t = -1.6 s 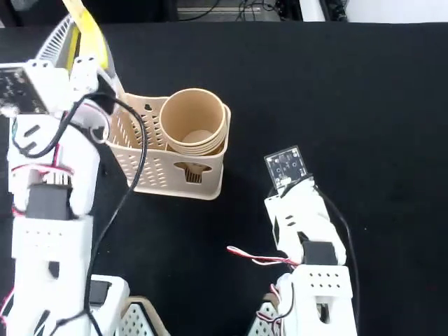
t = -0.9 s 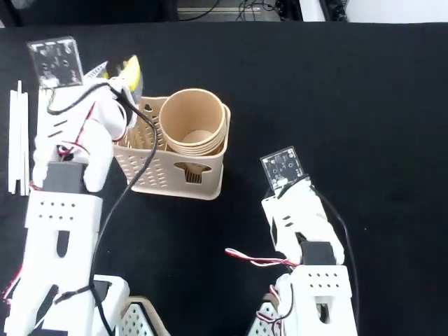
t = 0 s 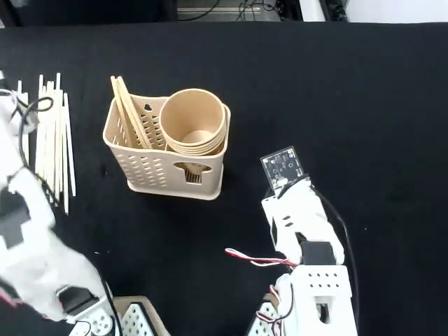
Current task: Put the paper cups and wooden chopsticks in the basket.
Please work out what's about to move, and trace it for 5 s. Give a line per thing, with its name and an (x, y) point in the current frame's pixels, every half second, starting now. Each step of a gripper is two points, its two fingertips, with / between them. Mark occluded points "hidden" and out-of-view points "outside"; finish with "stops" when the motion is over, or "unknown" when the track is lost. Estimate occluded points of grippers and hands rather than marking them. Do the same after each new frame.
wooden chopstick: (65, 160) (59, 163) (54, 166) (43, 168) (31, 167) (23, 166) (20, 165) hidden hidden (42, 179) (40, 161)
wooden chopstick: (57, 150) (52, 150) (47, 150) (35, 150) (21, 149) (13, 148) (12, 147) (23, 144) (48, 137) (31, 127) (31, 131)
wooden chopstick: (60, 141) (53, 142) (45, 142) (32, 143) (18, 142) (11, 141) (10, 140) (13, 139) hidden hidden (29, 128)
left gripper: (3, 116)/(31, 119) (17, 116)/(39, 118) (30, 116)/(46, 116) (29, 110)/(39, 110) (12, 102)/(18, 102) (2, 97)/(8, 97) (1, 91)/(6, 89) (6, 85)/(13, 84) (14, 94)/(21, 93) (1, 94)/(8, 91) (0, 87)/(7, 83)

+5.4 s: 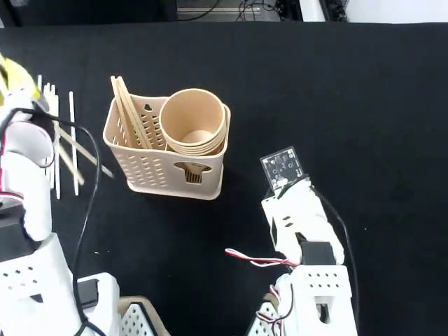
wooden chopstick: (62, 133) (176, 201) stops
wooden chopstick: (35, 116) (48, 91) (77, 103) (131, 197) (167, 266) stops
wooden chopstick: (34, 114) (46, 88) (77, 59) (99, 65) (116, 89) (129, 127) stops
wooden chopstick: hidden hidden hidden hidden (19, 132) (19, 132) (19, 132) (19, 132) (19, 132) hidden (7, 140)
wooden chopstick: hidden hidden hidden hidden hidden (25, 144) (25, 144) (25, 144) (24, 144) hidden (6, 143)
left gripper: (0, 63)/(6, 58) (11, 39)/(22, 34) (34, 14)/(46, 7) (65, 22)/(76, 17) (76, 52)/(93, 45) (53, 102)/(90, 85) (3, 175)/(35, 175) (0, 183)/(29, 185) (0, 171)/(24, 173) (0, 170)/(10, 171) (0, 159)/(4, 157)
right gripper: (273, 194)/(280, 192) (273, 194)/(280, 192) (273, 194)/(280, 192) (273, 194)/(280, 192) (273, 195)/(280, 192) (274, 196)/(281, 194) (298, 192)/(305, 190) (323, 204)/(316, 209) (308, 216)/(310, 216) (302, 220)/(308, 218) (300, 219)/(306, 217)

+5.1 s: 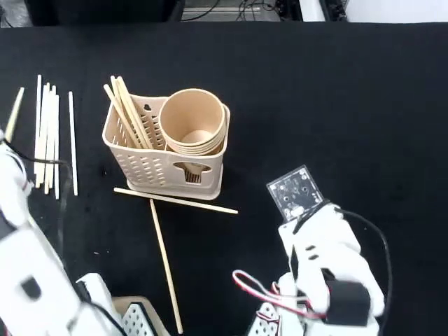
wooden chopstick: (7, 140) (1, 105) (9, 69) (33, 56) (96, 60) (90, 67) (80, 86) (106, 63) (112, 57) (98, 72) (59, 112)
wooden chopstick: (6, 143) (14, 160) (36, 121) (50, 98) (94, 91) (88, 99) (78, 118) (107, 90) (107, 73) (104, 62) (102, 70)
wooden chopstick: (42, 136) (31, 137) (31, 137) (31, 137) hidden hidden hidden hidden hidden hidden hidden
left gripper: (0, 155)/(4, 154) outside outside outside (52, 35)/(65, 30) (44, 43)/(58, 38) (32, 63)/(48, 58) (73, 23)/(84, 20) (72, 5)/(83, 3) (74, 4)/(84, 4) (76, 15)/(85, 13)
right gripper: (300, 218)/(306, 216) (284, 206)/(291, 204) stops

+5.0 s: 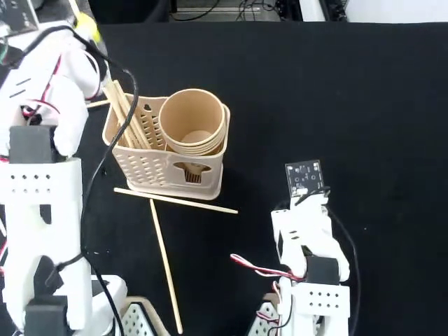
wooden chopstick: (59, 112) hidden (53, 94) (53, 94) (53, 94) (53, 94) (53, 94) (53, 94) (55, 99) (59, 107) (67, 120)
wooden chopstick: (102, 70) (109, 94) (109, 96) (109, 96) (113, 99) (130, 117) (134, 120) stops
left gripper: (76, 15)/(85, 13) (71, 56)/(95, 51) (25, 58)/(53, 51) (21, 67)/(50, 62) (49, 72)/(77, 69) (48, 56)/(77, 51) (20, 74)/(48, 70) (15, 91)/(42, 88) (22, 106)/(47, 104) (32, 115)/(55, 115) (31, 121)/(53, 122)

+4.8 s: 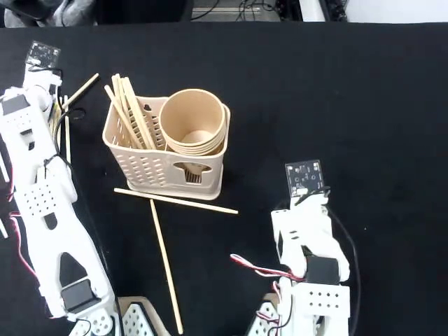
wooden chopstick: (61, 110) (76, 135) (91, 140) (97, 136) stops
wooden chopstick: hidden (34, 165) (32, 183) (31, 200) (31, 207) (31, 207) (31, 207) (31, 207) (31, 207) hidden (30, 197)
left gripper: (35, 118)/(57, 119) (25, 126)/(45, 127) (17, 144)/(36, 143) (12, 159)/(33, 158) (7, 177)/(31, 175) (2, 170)/(25, 167) (4, 162)/(27, 159) (7, 155)/(29, 151) (11, 148)/(32, 146) (17, 148)/(32, 146) (21, 143)/(29, 141)

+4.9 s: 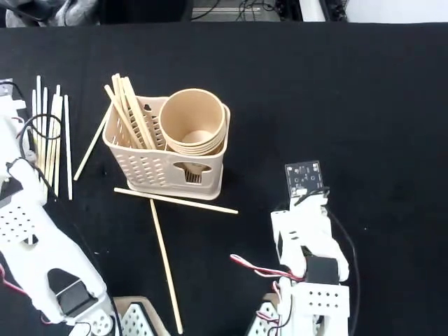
wooden chopstick: (28, 203) (39, 175) (51, 146) (73, 127) (113, 122) (137, 119) stops
left gripper: (22, 147)/(29, 146) (17, 128)/(27, 125) (12, 109)/(25, 105) (26, 89)/(42, 84) (71, 68)/(89, 63) (98, 55)/(117, 50) outside outside outside outside outside

